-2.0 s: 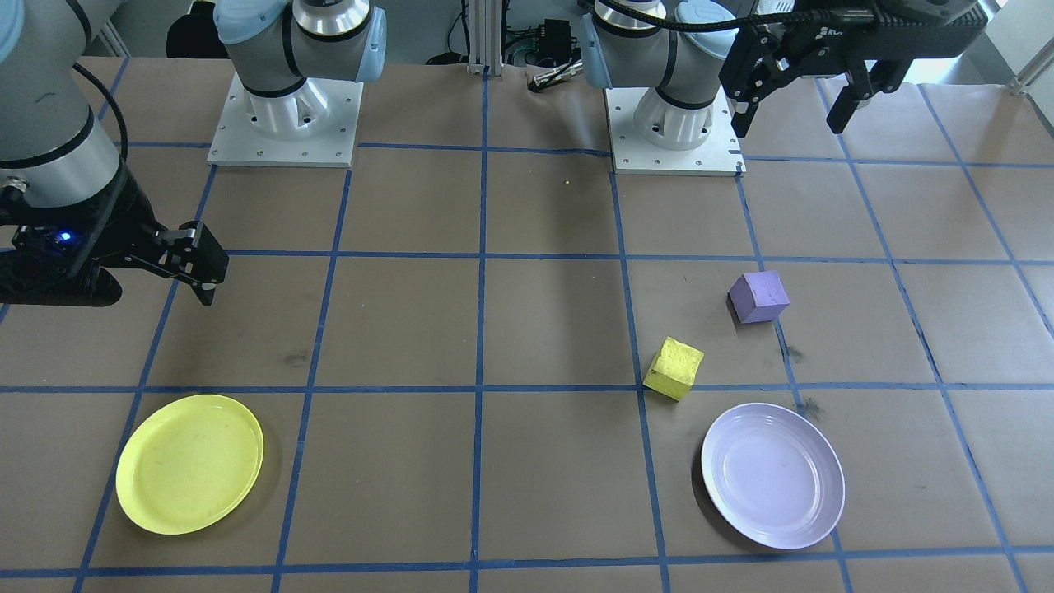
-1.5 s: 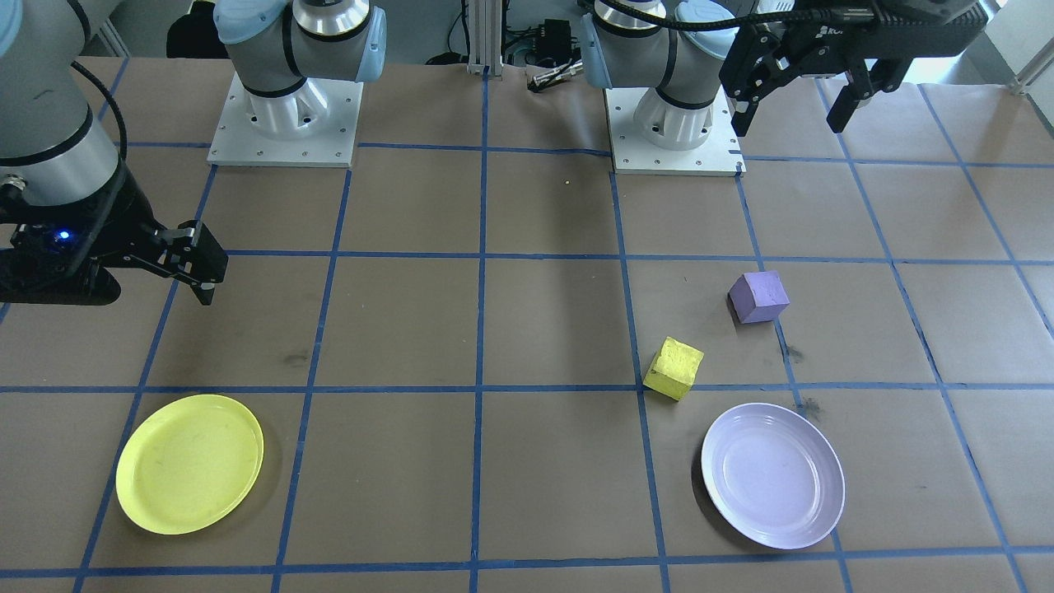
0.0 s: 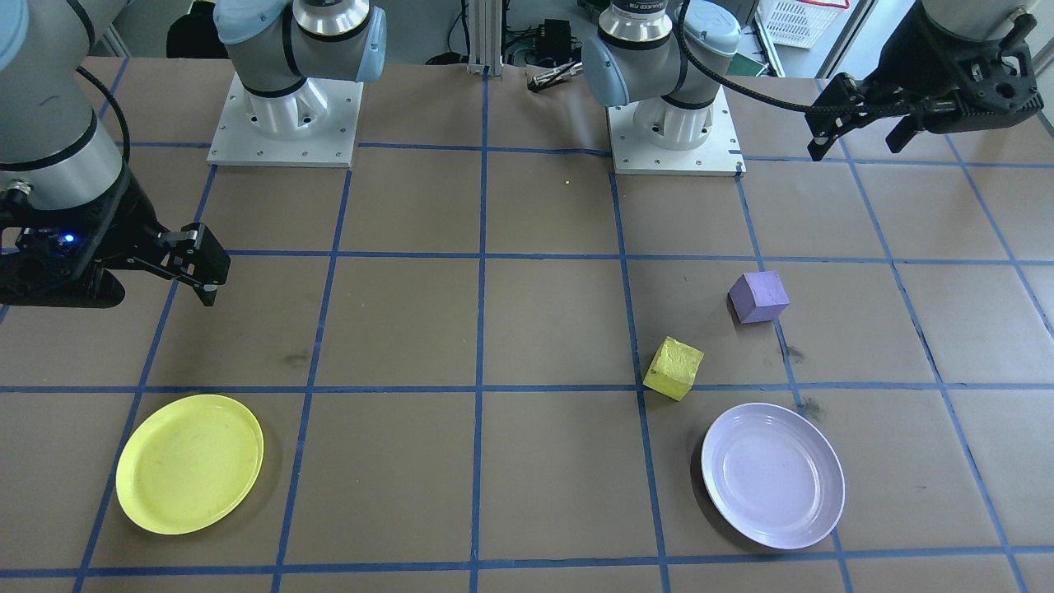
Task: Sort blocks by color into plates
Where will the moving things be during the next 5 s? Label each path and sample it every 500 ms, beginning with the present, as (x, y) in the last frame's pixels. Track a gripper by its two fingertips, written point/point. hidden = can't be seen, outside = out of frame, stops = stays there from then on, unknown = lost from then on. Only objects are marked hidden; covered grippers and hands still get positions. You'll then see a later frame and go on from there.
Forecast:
purple block: (758, 296) (758, 296) (758, 296) (758, 296) (758, 296) (758, 296) (758, 296) (758, 296) (783, 321) (816, 362) (814, 411)
robot's left gripper: (888, 146)/(815, 155) (889, 154)/(820, 166) (877, 219)/(818, 236) (849, 280)/(796, 298) (819, 284)/(770, 301) (802, 285)/(752, 296) (782, 289)/(737, 296) (758, 296)/(754, 296) (772, 297)/(771, 297) (819, 365)/(818, 365) (822, 429)/(820, 429)

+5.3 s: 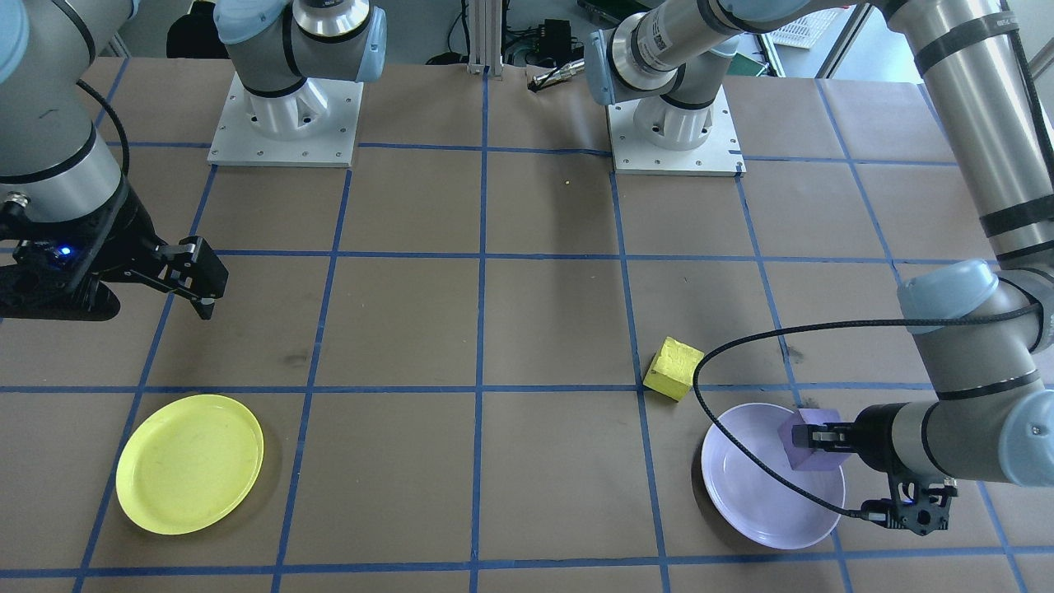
purple block: (812, 440) (807, 447) (802, 453) stops
yellow block: (674, 367) (674, 367) (674, 367) (674, 367) (674, 367) (674, 367) (674, 367) (674, 367) (668, 361) (658, 352) (638, 344)
robot's left gripper: (813, 437)/(810, 437) (814, 447)/(800, 446) (834, 448)/(780, 446) (824, 434)/(757, 425) (757, 410)/(694, 384) (719, 384)/(666, 354) (715, 379)/(660, 348) (707, 382)/(654, 352) (691, 380)/(652, 359) (676, 367)/(676, 367) (634, 343)/(634, 343)

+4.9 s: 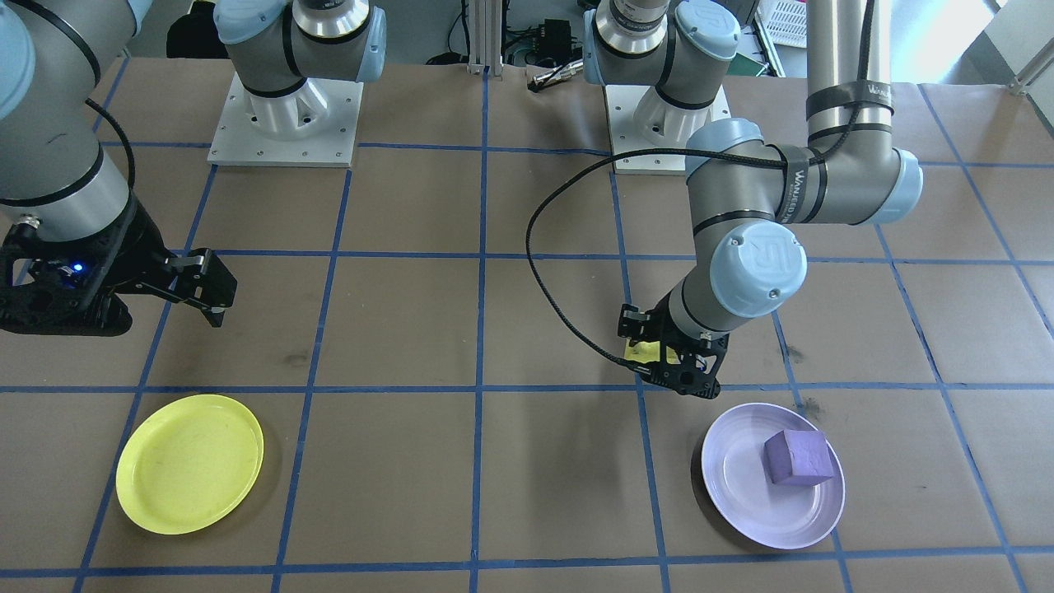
yellow block: (651, 344) (576, 344) (501, 344) (430, 344) stops
robot's left gripper: (650, 346)/(650, 346) (531, 330)/(531, 330) (447, 317)/(447, 317) (431, 345)/(431, 345) (443, 339)/(426, 340) (477, 319)/(412, 320) (678, 250)/(602, 249) (793, 158)/(706, 164) (790, 148)/(701, 150) (790, 141)/(701, 143) (790, 133)/(700, 135)
robot's right gripper: (217, 320)/(126, 318) (227, 318)/(139, 317) (226, 311)/(138, 312) (217, 316)/(129, 317) (210, 322)/(121, 323) (211, 323)/(122, 326) (219, 326)/(128, 335) (331, 310)/(248, 331) (424, 300)/(354, 324) (444, 301)/(382, 319) (466, 317)/(408, 336)

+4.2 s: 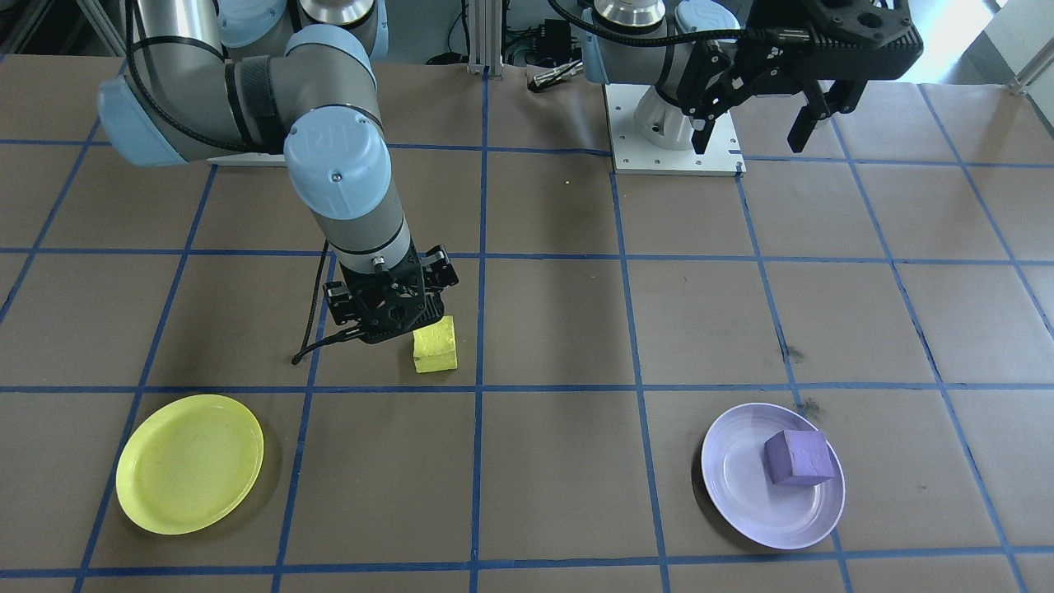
yellow block: (435, 344) (435, 344) (435, 344) (434, 346) (430, 352) (426, 358) (354, 382) (246, 416) (221, 435) (196, 455) (183, 468)
robot's left gripper: (790, 146)/(701, 148) (790, 138)/(700, 140) (790, 132)/(700, 134) (788, 133)/(698, 134) (786, 133)/(696, 134) (784, 130)/(695, 131) (779, 127)/(690, 126) (780, 126)/(690, 124) (781, 125)/(691, 123) (791, 113)/(700, 114) (800, 111)/(708, 114)
robot's right gripper: (437, 300)/(372, 322) (453, 305)/(392, 323) (468, 322)/(410, 340) (469, 332)/(411, 350) (453, 344)/(428, 352) (433, 353)/(433, 353) (362, 376)/(362, 376) (232, 410)/(232, 410) (173, 434)/(173, 434) (175, 456)/(171, 457) (200, 450)/(126, 464)

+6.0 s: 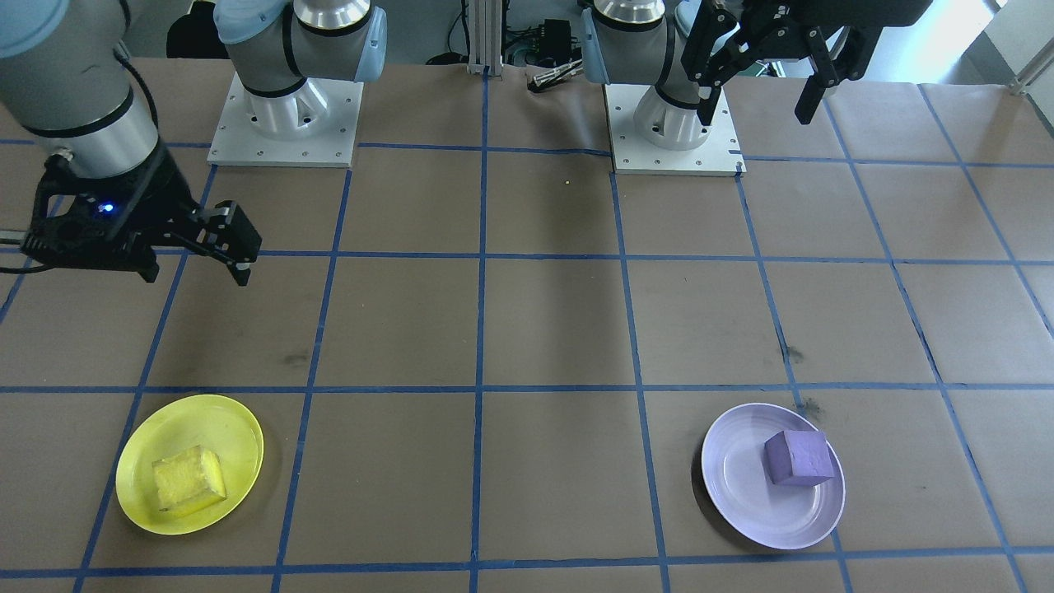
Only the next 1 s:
robot's left gripper: (797, 120)/(706, 122) (801, 149)/(710, 151) (798, 181)/(709, 184)
robot's right gripper: (257, 269)/(173, 264) (313, 221)/(231, 217) (311, 221)/(228, 216)

